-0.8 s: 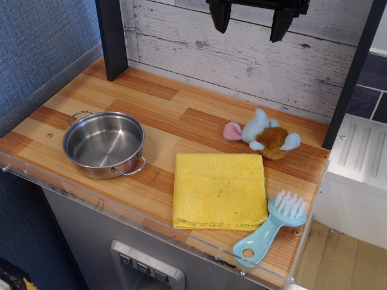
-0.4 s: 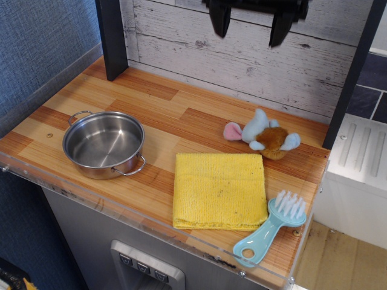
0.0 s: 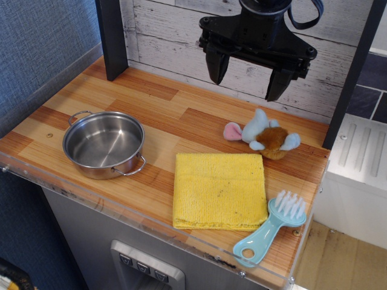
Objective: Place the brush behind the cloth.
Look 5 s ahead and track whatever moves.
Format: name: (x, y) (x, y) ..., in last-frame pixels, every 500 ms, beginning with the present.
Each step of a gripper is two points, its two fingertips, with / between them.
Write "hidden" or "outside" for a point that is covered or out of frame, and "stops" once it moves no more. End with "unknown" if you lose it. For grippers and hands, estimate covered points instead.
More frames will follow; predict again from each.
light blue brush: (273, 227) (273, 227) (273, 227) (273, 227) (273, 227) (273, 227) (275, 228) (277, 229) (274, 204) (258, 156) (231, 128)
black robot gripper: (217, 85)/(270, 101) (220, 144)/(276, 167) (226, 208)/(284, 238) (218, 232)/(272, 262) (210, 235)/(264, 264) (217, 244)/(269, 273) (231, 249)/(274, 272) (242, 253)/(275, 269) (240, 228)/(274, 244) (225, 181)/(261, 194) (203, 153)/(237, 161)

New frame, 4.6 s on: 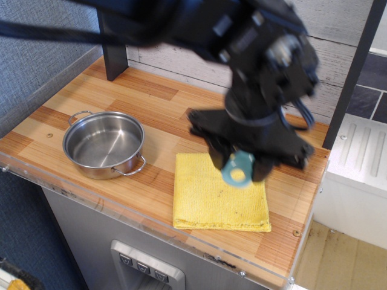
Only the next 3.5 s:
light blue brush: (253, 145) (225, 124) (196, 103) (190, 103) (196, 112) stops
black robot gripper: (220, 170)/(257, 181) (198, 148)/(232, 156) (177, 127)/(207, 130) (175, 127)/(202, 127) (180, 136)/(210, 136) (176, 138)/(213, 136) (179, 116)/(221, 116) (181, 73)/(229, 73)

